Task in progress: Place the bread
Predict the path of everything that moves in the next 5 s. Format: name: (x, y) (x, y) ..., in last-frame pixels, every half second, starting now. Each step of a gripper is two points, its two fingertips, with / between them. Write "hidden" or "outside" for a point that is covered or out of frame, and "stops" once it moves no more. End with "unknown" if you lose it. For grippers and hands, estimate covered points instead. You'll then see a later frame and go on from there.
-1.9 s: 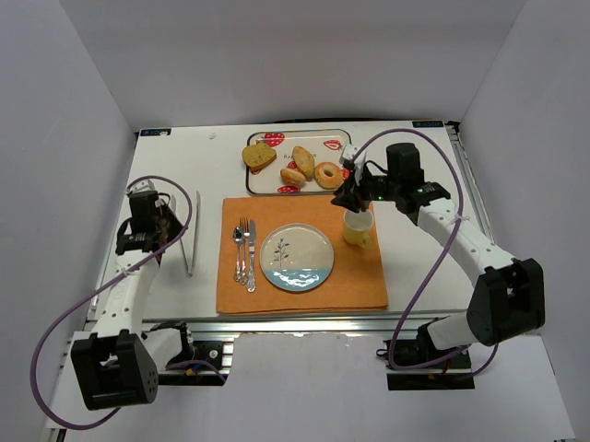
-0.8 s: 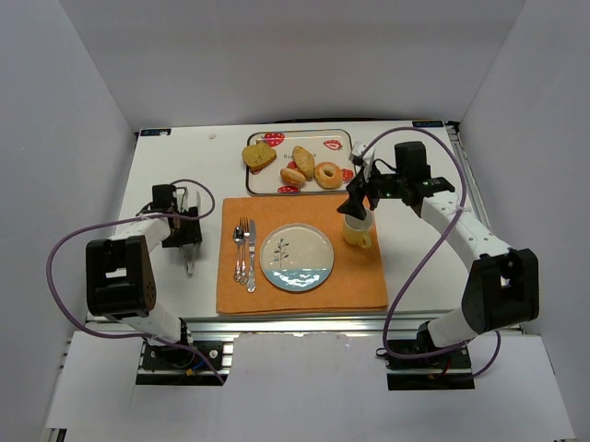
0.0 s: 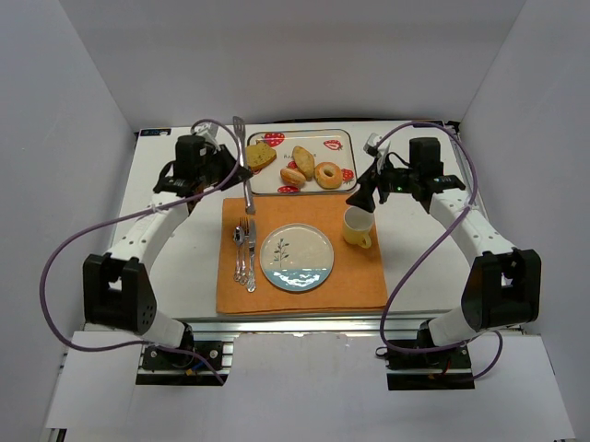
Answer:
metal tongs: (244, 165) (272, 172) (270, 178) (269, 185) (270, 186) (273, 182) (275, 182) (275, 187) (275, 191) (272, 194) (271, 226)
small orange-brown bun: (293, 177) (293, 177) (293, 177) (293, 177) (294, 177) (294, 176) (295, 176) (292, 178) (291, 180) (292, 180) (298, 206)
robot's left gripper: (248, 175)/(250, 174) (271, 181)/(277, 175) (268, 185)/(275, 178) (266, 196)/(274, 188) (268, 199)/(277, 190) (271, 193)/(279, 183) (272, 193)/(281, 183) (273, 196)/(281, 186) (274, 201)/(281, 194) (273, 201)/(278, 195) (269, 243)/(274, 238)
robot's right gripper: (346, 200)/(357, 181) (351, 199)/(362, 180) (351, 200)/(363, 181) (353, 201)/(364, 182) (354, 201)/(365, 183) (354, 203)/(366, 185) (355, 203)/(367, 185) (356, 203)/(367, 185) (356, 203)/(367, 185) (357, 203)/(368, 185) (356, 213)/(364, 192)

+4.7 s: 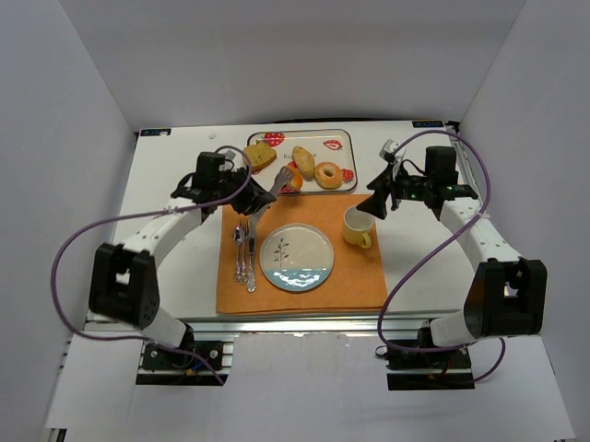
metal tongs: (270, 196) (273, 246) (278, 258) (276, 259) (274, 253) (271, 243) (272, 202) (283, 182) stops
small orange-brown bun: (292, 179) (303, 226) (309, 246) (311, 251) stops
robot's left gripper: (271, 205)/(275, 199) (270, 258)/(275, 254) (272, 272)/(282, 265) (267, 271)/(279, 263) (267, 262)/(278, 256) (265, 250)/(271, 246) (271, 203)/(277, 197) (281, 188)/(287, 179) (281, 192)/(287, 183) (282, 192)/(288, 183) (285, 186)/(288, 183)

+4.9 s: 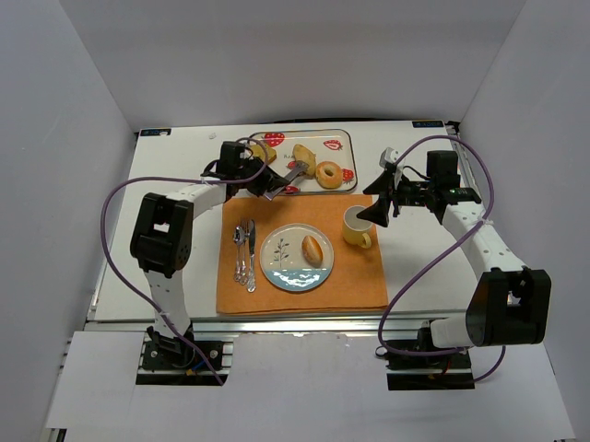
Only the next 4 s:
metal tongs: (287, 180) (273, 180) (249, 243) (254, 271) (254, 271) (248, 258) (218, 224) (190, 207) (189, 218)
oblong golden bread: (304, 160) (295, 151) (281, 209) (288, 247) stops
robot's left gripper: (286, 187)/(288, 183) (273, 188)/(275, 184) (248, 254)/(251, 251) (252, 280)/(257, 277) (248, 279)/(259, 274) (244, 269)/(250, 266) (215, 219)/(218, 218) (189, 219)/(197, 221) (177, 229)/(199, 231)
robot's right gripper: (356, 214)/(363, 192) (357, 214)/(363, 191) (356, 216)/(362, 194) (355, 214)/(361, 192) (355, 214)/(361, 192) (355, 214)/(361, 192) (350, 223)/(354, 199) (348, 223)/(354, 199) (349, 213)/(363, 193)

